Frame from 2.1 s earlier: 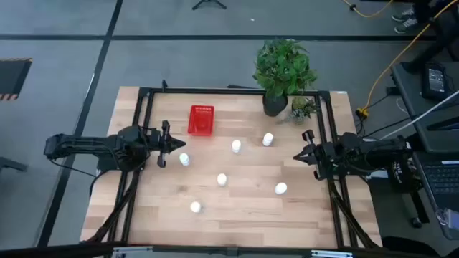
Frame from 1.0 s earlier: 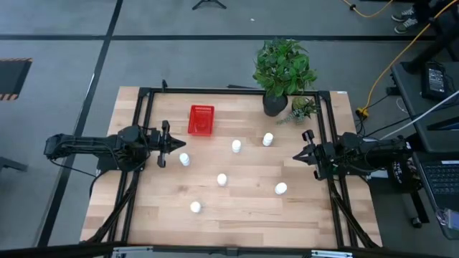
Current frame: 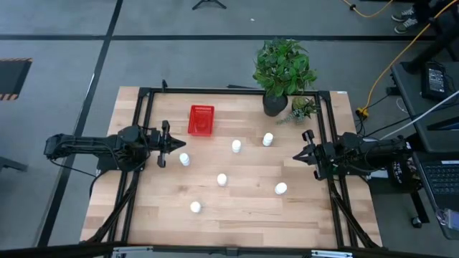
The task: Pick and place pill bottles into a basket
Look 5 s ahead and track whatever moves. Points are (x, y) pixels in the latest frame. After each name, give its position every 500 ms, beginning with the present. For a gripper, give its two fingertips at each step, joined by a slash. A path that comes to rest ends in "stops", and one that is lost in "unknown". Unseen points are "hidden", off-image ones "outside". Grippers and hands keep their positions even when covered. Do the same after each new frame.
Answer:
robot's left gripper: (186, 144)/(186, 144) (186, 144)/(186, 144) (186, 144)/(186, 144) (186, 144)/(186, 144) (186, 144)/(186, 144) (186, 144)/(186, 144) (186, 137)/(187, 138) (187, 139)/(187, 140) (191, 134)/(191, 134) (195, 138)/(196, 138) (195, 133)/(195, 135)
robot's right gripper: (294, 159)/(294, 158) (294, 159)/(294, 158) (294, 159)/(294, 158) (294, 159)/(294, 158) (294, 159)/(294, 159) (293, 159)/(293, 158) (290, 152)/(290, 151) (288, 145)/(288, 145) (285, 135)/(285, 134) (281, 131)/(282, 131) (277, 140)/(281, 132)

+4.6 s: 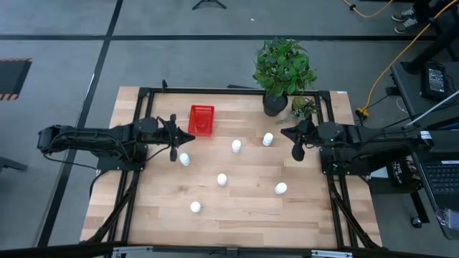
robot's right gripper: (280, 133)/(281, 131) (277, 142)/(281, 132) (276, 146)/(280, 137) (274, 150)/(278, 141) (272, 152)/(276, 143) (274, 150)/(279, 141) (272, 150)/(277, 141) (268, 150)/(272, 141) (264, 147)/(269, 139) stops

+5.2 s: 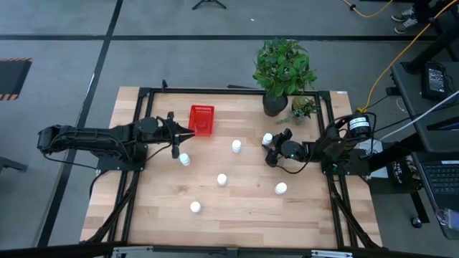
white pill bottle: (268, 140) (267, 140) (265, 141) (263, 143) (262, 143) (259, 141) (260, 139) (249, 139) (242, 140) stops
robot's left gripper: (195, 132)/(195, 134) (195, 132)/(195, 135) (195, 132)/(195, 134) (195, 132)/(195, 134) (195, 132)/(195, 134) (195, 131)/(196, 135) (197, 133)/(197, 143) (204, 133)/(204, 142) (220, 132)/(220, 142) (226, 132)/(226, 144) (237, 133)/(236, 145)
robot's right gripper: (262, 146)/(267, 138) (262, 144)/(266, 138) (261, 145)/(265, 140) (257, 148)/(260, 142) (258, 149)/(259, 142) (254, 148)/(254, 140) (257, 145)/(258, 137) (246, 147)/(245, 139) (239, 147)/(239, 139) stops

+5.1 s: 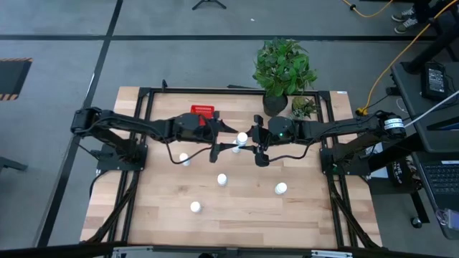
white pill bottle: (242, 140) (242, 140) (242, 140) (242, 140) (242, 140) (242, 141) (237, 139) (224, 135) (216, 128) (208, 121) (201, 114)
robot's left gripper: (238, 133)/(238, 145) (244, 131)/(244, 143) (245, 132)/(245, 144) (245, 132)/(244, 143) (245, 133)/(244, 142) (245, 136)/(244, 144) (240, 133)/(239, 141) (225, 130)/(225, 138) (207, 124)/(209, 131) (204, 115)/(207, 122) (201, 108)/(204, 114)
robot's right gripper: (239, 147)/(239, 139) (239, 147)/(239, 139) (239, 147)/(239, 139) (239, 147)/(239, 139) (239, 147)/(239, 139) (239, 149)/(239, 137) (242, 147)/(242, 134) (248, 143)/(248, 140) (254, 144)/(254, 144) (254, 140)/(254, 139) (254, 140)/(254, 140)

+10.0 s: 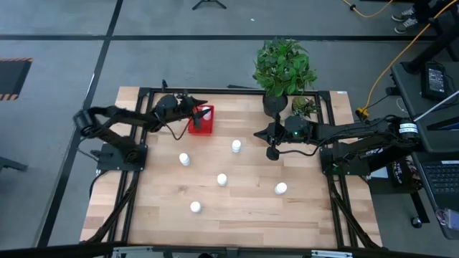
robot's left gripper: (208, 103)/(211, 110) (203, 125)/(204, 130) (201, 139)/(202, 146) (182, 150)/(184, 157) (173, 171)/(175, 178) (171, 158)/(174, 166) (172, 156)/(174, 164) (175, 155)/(178, 165) (176, 155)/(180, 165) (181, 152)/(185, 162) (181, 152)/(185, 162)

